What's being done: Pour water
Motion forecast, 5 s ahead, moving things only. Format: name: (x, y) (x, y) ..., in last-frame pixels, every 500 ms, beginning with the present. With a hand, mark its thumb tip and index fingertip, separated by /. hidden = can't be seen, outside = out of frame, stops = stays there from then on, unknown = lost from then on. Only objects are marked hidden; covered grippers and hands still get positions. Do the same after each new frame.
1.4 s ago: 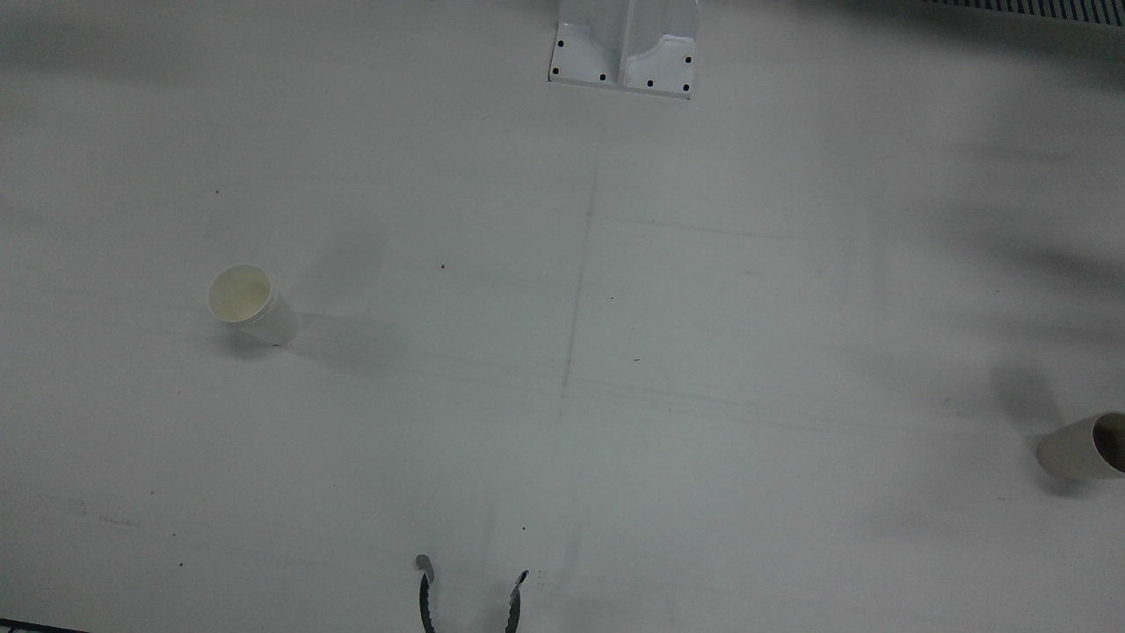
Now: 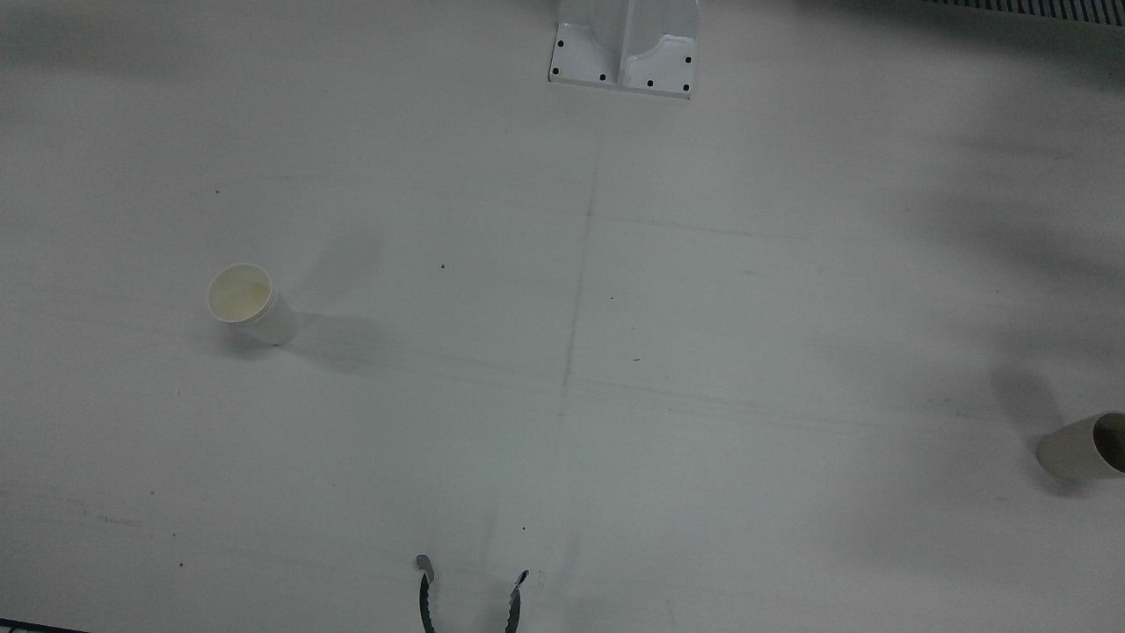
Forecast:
brown paper cup: (1086, 447) (1086, 447) (1086, 447) (1086, 447) (1086, 447) (1086, 447) (1086, 447) (1086, 447) (1087, 446) (1091, 440) (1100, 427)
right robot hand: outside outside outside outside outside outside outside (1085, 364)/(1100, 522) (1082, 367)/(1086, 493) (1082, 377)/(1080, 469) (1085, 396)/(1090, 457)

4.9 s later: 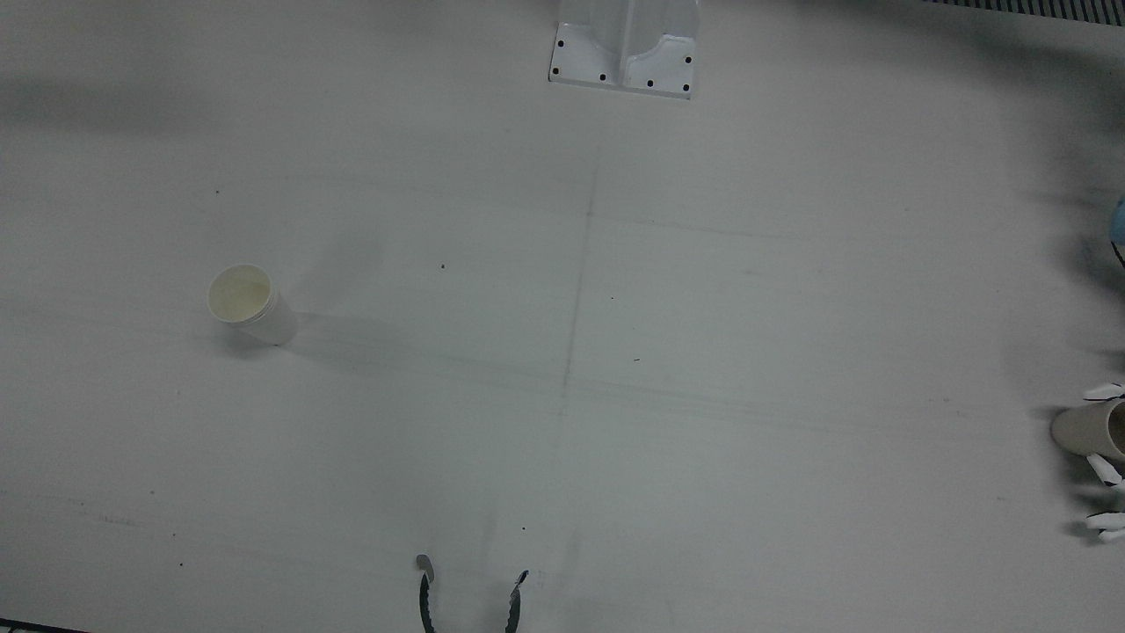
brown paper cup: (1099, 429) (1107, 415) (1115, 400) (1122, 388) (1122, 383) stops
left robot hand: outside outside outside (137, 244)/(12, 374) (201, 252)/(75, 372) (261, 259)/(135, 369) (276, 263)/(153, 371) (290, 266)/(171, 372) (301, 268)/(192, 366) (301, 266)/(218, 343) (301, 263)/(245, 319)

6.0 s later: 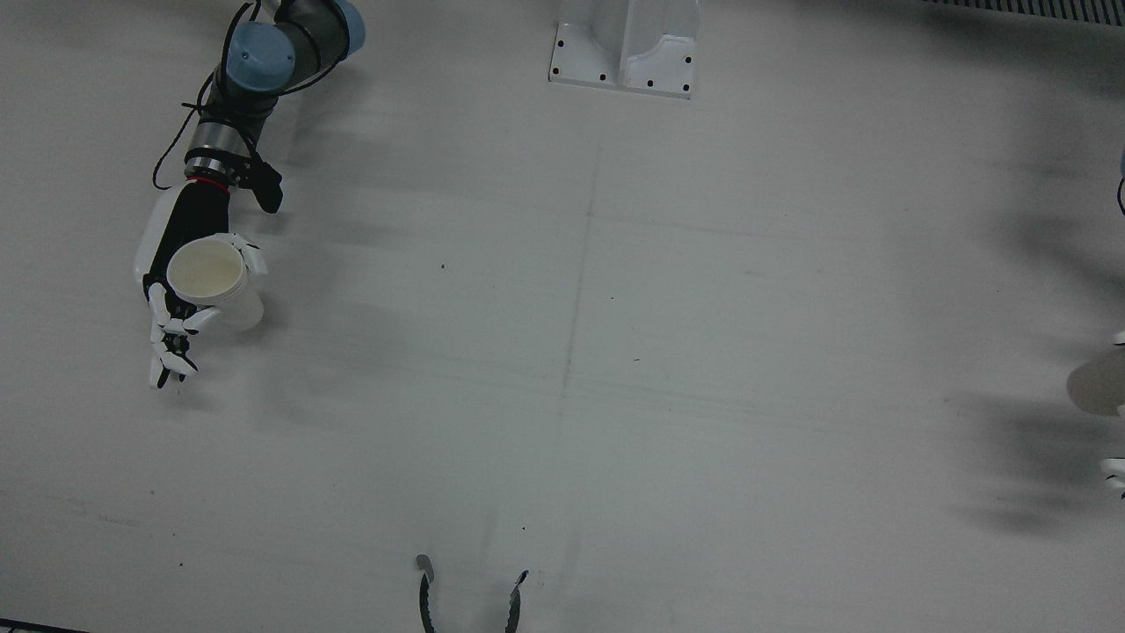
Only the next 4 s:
white stacked paper cups: (214, 283) (206, 276) (198, 268) (237, 226) (341, 136) (396, 98) (410, 104) (423, 111) (293, 83)
brown paper cup: (1111, 380) (911, 315) (711, 250) (588, 208) (568, 195) (559, 189) (560, 187) (561, 185) (699, 298)
left robot hand: (264, 271)/(216, 313) (258, 267)/(210, 309) (251, 263)/(204, 305) (295, 225)/(247, 264) (407, 140)/(356, 172) (456, 98)/(414, 138) (454, 91)/(428, 151) (452, 85)/(442, 165) (360, 90)/(300, 132)
right robot hand: (1114, 339)/(1120, 410) (922, 277)/(903, 340) (730, 214)/(686, 271) (611, 173)/(552, 225) (592, 162)/(531, 212) (584, 155)/(522, 205) (585, 152)/(523, 203) (585, 150)/(524, 201) (690, 253)/(662, 315)

